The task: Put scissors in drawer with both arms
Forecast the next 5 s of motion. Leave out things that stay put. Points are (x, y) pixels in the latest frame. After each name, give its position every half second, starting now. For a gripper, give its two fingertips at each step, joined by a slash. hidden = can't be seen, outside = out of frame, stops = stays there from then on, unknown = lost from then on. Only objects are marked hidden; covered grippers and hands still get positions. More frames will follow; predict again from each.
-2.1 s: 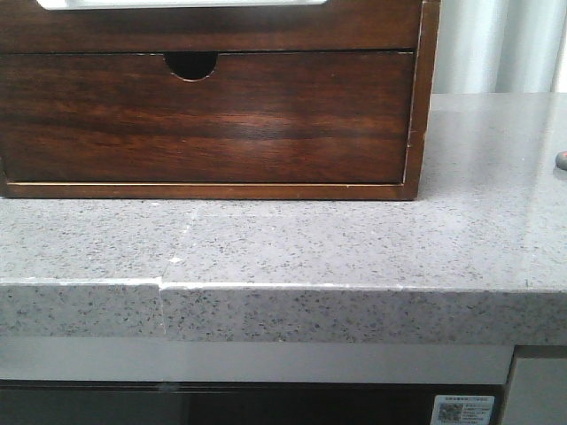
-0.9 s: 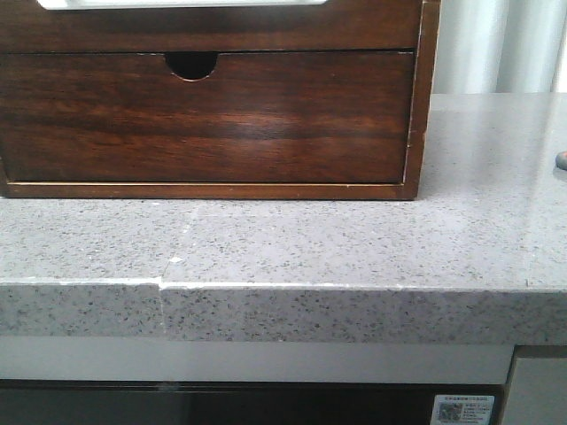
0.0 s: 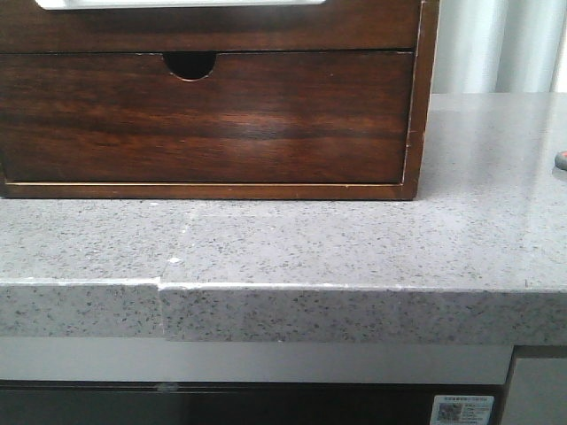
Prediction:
dark wooden drawer with white handle: (209, 25) (209, 25) (209, 25) (209, 25) (209, 25) (211, 26) (223, 31) (228, 34) stops
left gripper: outside outside outside outside (110, 42)/(106, 38) (106, 5)/(102, 0) (45, 4)/(42, 0) outside outside outside outside

